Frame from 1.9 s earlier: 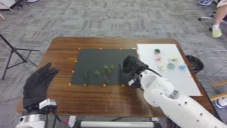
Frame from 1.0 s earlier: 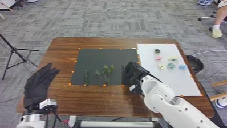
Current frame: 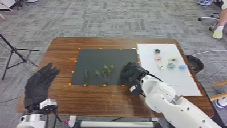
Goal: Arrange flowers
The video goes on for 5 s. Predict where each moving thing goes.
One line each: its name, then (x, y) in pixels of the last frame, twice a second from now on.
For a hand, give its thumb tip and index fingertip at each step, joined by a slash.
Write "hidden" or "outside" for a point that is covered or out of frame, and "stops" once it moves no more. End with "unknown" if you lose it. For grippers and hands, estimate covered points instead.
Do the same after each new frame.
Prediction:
white flower: (162, 67) (162, 67) (162, 67) (162, 67) (162, 67) (162, 67) hidden hidden hidden (161, 67) (155, 64)
left hand: (50, 78)/(60, 70) (50, 78)/(60, 70) (50, 78)/(60, 70) (50, 78)/(61, 70) (50, 78)/(61, 70) (50, 78)/(61, 70) (50, 78)/(61, 71) (50, 78)/(61, 71) (50, 78)/(61, 71) (50, 78)/(60, 71) (45, 78)/(55, 71)
right hand: (121, 78)/(122, 73) (123, 78)/(125, 72) (121, 73)/(123, 69) (112, 76)/(115, 73) (114, 80)/(116, 76) (119, 77)/(120, 73) (127, 65)/(128, 61) (137, 59)/(139, 55) (149, 65)/(153, 60) (159, 69)/(163, 64) (154, 67)/(155, 62)

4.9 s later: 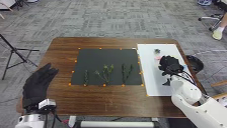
white flower: (161, 66) (133, 59) (100, 57) (78, 67) (73, 74) (76, 72) (78, 69) (77, 71) (77, 73) (76, 71) (78, 74)
left hand: (48, 78)/(59, 70) (32, 81)/(41, 73) (29, 81)/(38, 73) (30, 80)/(39, 73) (33, 79)/(42, 71) (34, 77)/(43, 69) stops
right hand: (159, 68)/(160, 63) (134, 61)/(133, 57) (103, 58)/(100, 53) (81, 67)/(77, 63) (76, 75)/(72, 70) (79, 73)/(75, 68) (81, 71)/(77, 66) (80, 73)/(77, 67) (79, 75)/(76, 69) (77, 75)/(75, 68) (73, 78)/(74, 69)

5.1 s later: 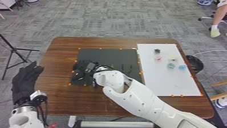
round pale teal flower: (171, 66) (171, 66) hidden (171, 66) (171, 66) (172, 66) (146, 63) (120, 61) (94, 58) (82, 64) (83, 65)
left hand: (34, 76)/(44, 68) (34, 76)/(44, 68) (34, 76)/(44, 68) (34, 76)/(44, 68) (37, 77)/(46, 69) (38, 77)/(47, 69) (34, 78)/(42, 69) (30, 78)/(37, 70) (24, 76)/(31, 66) (16, 70)/(22, 60) (5, 67)/(11, 56)
right hand: (73, 79)/(74, 69) (76, 72)/(73, 59) (119, 39)/(118, 26) (156, 50)/(160, 42) (164, 65)/(167, 58) (170, 69)/(171, 63) (145, 66)/(145, 60) (120, 62)/(118, 58) (95, 59)/(92, 55) (84, 65)/(80, 60) (84, 66)/(80, 62)

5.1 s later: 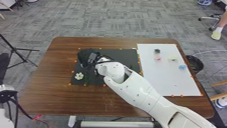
round pale teal flower: (83, 65) (85, 66) (87, 68) (88, 67) (88, 65) stops
left hand: (2, 66)/(9, 55) outside outside outside (39, 54)/(48, 44) (37, 58)/(46, 48) (34, 63)/(43, 54) (32, 67)/(40, 58) (33, 67)/(41, 58) (33, 67)/(41, 58) (30, 68)/(38, 59)
right hand: (84, 66)/(81, 62) (86, 68)/(83, 63) (88, 70)/(85, 64) (88, 68)/(84, 63) (86, 66)/(82, 61) (114, 58)/(113, 52) (150, 49)/(152, 41) (179, 44)/(183, 35) (179, 58)/(182, 51) (180, 73)/(181, 66) (178, 66)/(180, 63)

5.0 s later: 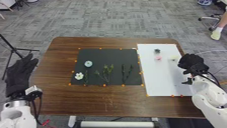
blue flower: (181, 65) (143, 45) (116, 54) (96, 63) (95, 65) (98, 64) stops
left hand: (30, 68)/(38, 59) (28, 69)/(37, 61) (31, 68)/(40, 59) (33, 67)/(42, 58) (35, 66)/(44, 57) (36, 65)/(45, 57) (37, 65)/(45, 57) (35, 66)/(44, 58) (36, 67)/(45, 59) stops
right hand: (178, 66)/(180, 63) (141, 46)/(142, 42) (115, 54)/(115, 50) (96, 63)/(95, 59) (95, 65)/(93, 61) (98, 67)/(96, 61) (102, 62)/(99, 54) (131, 53)/(131, 44) (153, 57)/(154, 50) (157, 60)/(156, 55) (141, 51)/(140, 48)

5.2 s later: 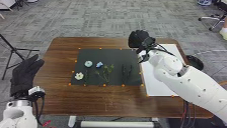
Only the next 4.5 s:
pale yellow flower: hidden hidden hidden (173, 58) (173, 58) (173, 58) (173, 58) (171, 58) (168, 58) (168, 59)
left hand: (35, 69)/(44, 61) (37, 68)/(46, 60) (39, 67)/(48, 59) stops
right hand: (131, 47)/(129, 43) (122, 53)/(121, 49) (114, 59)/(113, 55) (108, 62)/(107, 58) (111, 53)/(111, 46) (137, 51)/(139, 44) (174, 60)/(178, 52) (173, 63)/(177, 55) (169, 60)/(173, 52) (164, 61)/(167, 53)

